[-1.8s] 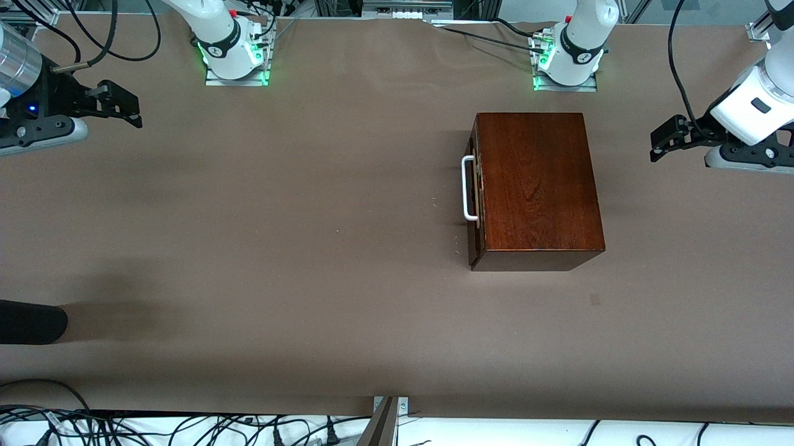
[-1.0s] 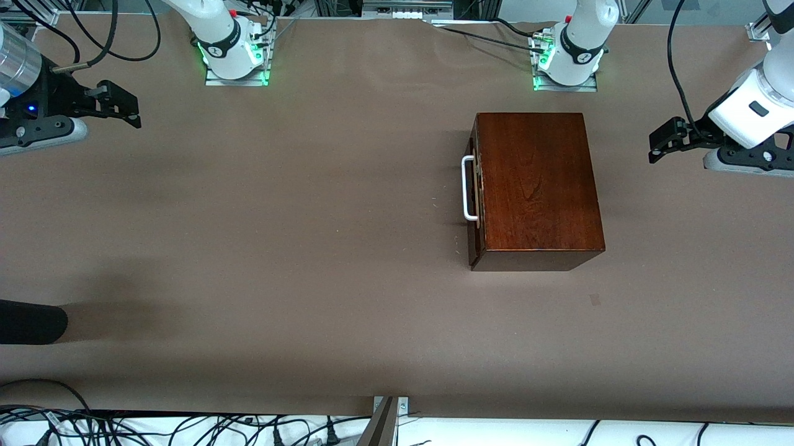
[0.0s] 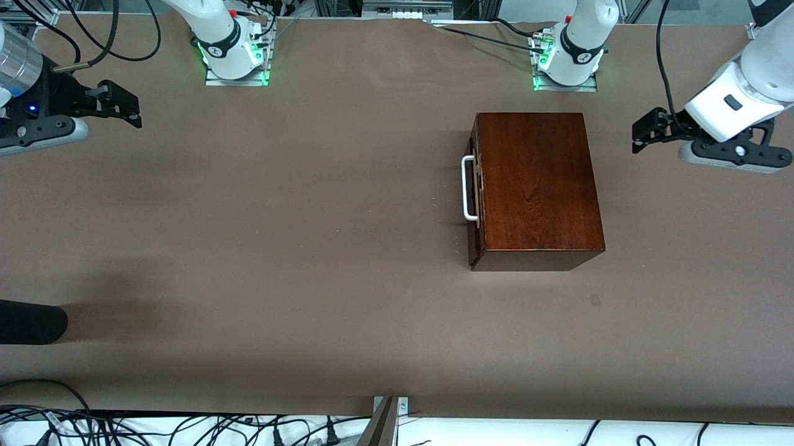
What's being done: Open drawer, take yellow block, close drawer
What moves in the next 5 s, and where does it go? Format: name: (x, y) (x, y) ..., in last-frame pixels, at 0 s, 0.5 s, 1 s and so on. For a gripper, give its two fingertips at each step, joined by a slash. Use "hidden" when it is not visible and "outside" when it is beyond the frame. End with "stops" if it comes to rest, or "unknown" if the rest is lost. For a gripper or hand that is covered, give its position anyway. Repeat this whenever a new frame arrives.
robot's left gripper: (635, 148)/(685, 155) (537, 148)/(583, 153) (453, 161)/(492, 171) (431, 169)/(468, 178) (429, 177)/(465, 185) stops
robot's right gripper: (85, 134)/(138, 124) (86, 134)/(138, 124) (92, 132)/(145, 120) (100, 131)/(153, 119) (100, 131)/(153, 118) (102, 131)/(155, 118) (103, 131)/(156, 117) (100, 131)/(153, 118) (99, 131)/(152, 118) (96, 138)/(150, 125) (95, 140)/(149, 127)

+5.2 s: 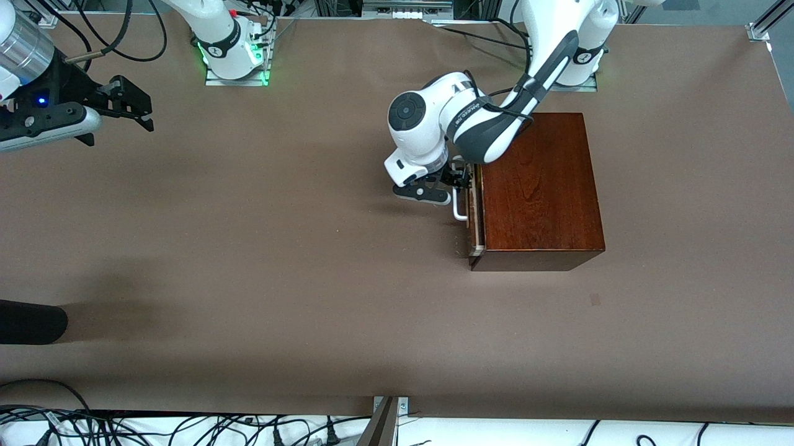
wooden drawer with white handle: (520, 190) (506, 190) (491, 190) (488, 190) stops
yellow block: hidden (473, 175) (459, 175) (455, 175) stops
robot's left gripper: (424, 182)/(457, 187) (409, 186)/(442, 189) (393, 185)/(427, 188) (390, 184)/(424, 188) (385, 184)/(419, 187) (400, 179)/(437, 179) (491, 185)/(536, 176) (594, 182)/(643, 185) (660, 157)/(711, 166) stops
robot's right gripper: (95, 141)/(149, 128) (94, 141)/(149, 128) (93, 141)/(148, 129) (90, 142)/(145, 129) (89, 143)/(144, 131) (92, 147)/(146, 134) (91, 153)/(146, 141) (124, 152)/(173, 135) (201, 141)/(245, 114) (297, 151)/(334, 121) (378, 152)/(403, 121)

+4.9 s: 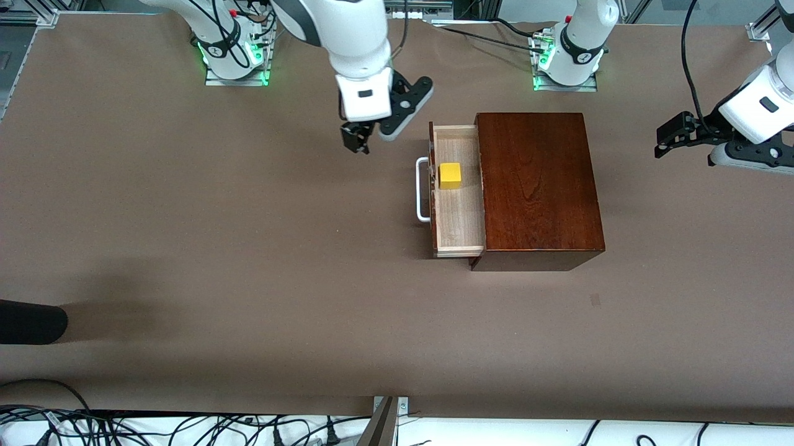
yellow block: (450, 176) (450, 176) (450, 176) (450, 176) (450, 176) (450, 176) (450, 176) (450, 175) (437, 168) (380, 178) (298, 187)
robot's left gripper: (658, 153)/(708, 161) (657, 153)/(707, 161) (657, 153)/(706, 161) (656, 153)/(706, 161) (656, 153)/(706, 161) (656, 153)/(706, 161) (656, 153)/(706, 161) (656, 153)/(706, 161) (656, 153)/(706, 161) (656, 153)/(706, 161) (611, 144)/(658, 158)
robot's right gripper: (364, 151)/(392, 121) (431, 157)/(441, 125) (453, 164)/(454, 134) (456, 172)/(455, 143) (452, 179)/(451, 150) (451, 185)/(450, 155) (451, 187)/(449, 158) (451, 186)/(451, 169) (453, 173)/(453, 155) (401, 189)/(409, 169) (283, 197)/(302, 177)

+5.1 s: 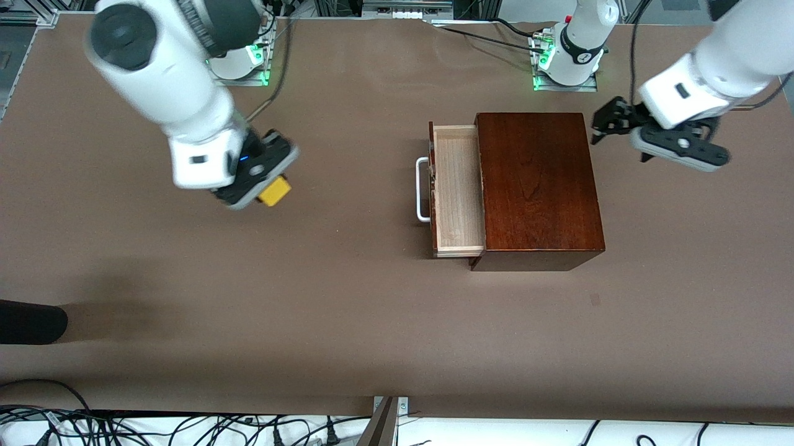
wooden drawer with white handle: (483, 190) (483, 190) (483, 190) (483, 190) (487, 190) (493, 190) (508, 190) (528, 190) stops
yellow block: (273, 188) (195, 217) (209, 217) (220, 210) stops
robot's left gripper: (592, 140)/(638, 156) (485, 118)/(520, 146) (410, 127)/(439, 157) (404, 173)/(413, 208) (399, 172)/(401, 207) (415, 171)/(414, 205) (442, 165)/(442, 200) (460, 168)/(460, 203) (460, 170)/(461, 205) (523, 170)/(539, 211) (631, 173)/(669, 213)
robot's right gripper: (257, 199)/(278, 180) (182, 221)/(204, 211) (199, 220)/(219, 215) (211, 213)/(230, 211) (216, 216)/(235, 214) (211, 219)/(238, 216) (182, 216)/(219, 211) (136, 167)/(181, 160) (122, 136)/(171, 127) (122, 154)/(171, 146) (113, 159)/(163, 152)

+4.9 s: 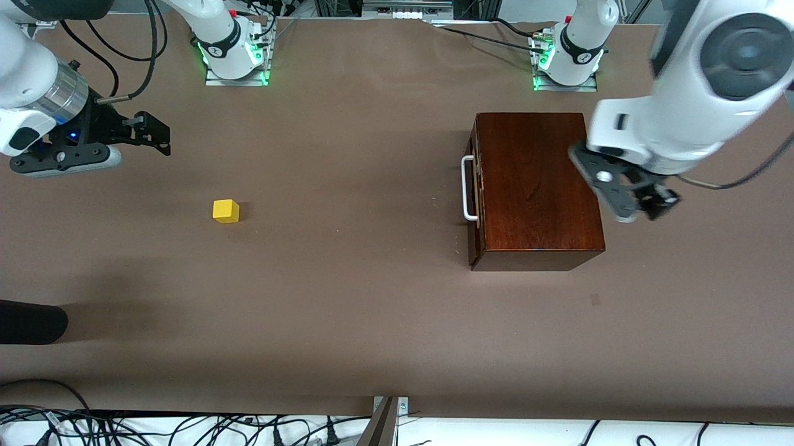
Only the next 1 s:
robot's left gripper: (608, 167)/(639, 208) (654, 177)/(708, 200) (674, 155)/(726, 163)

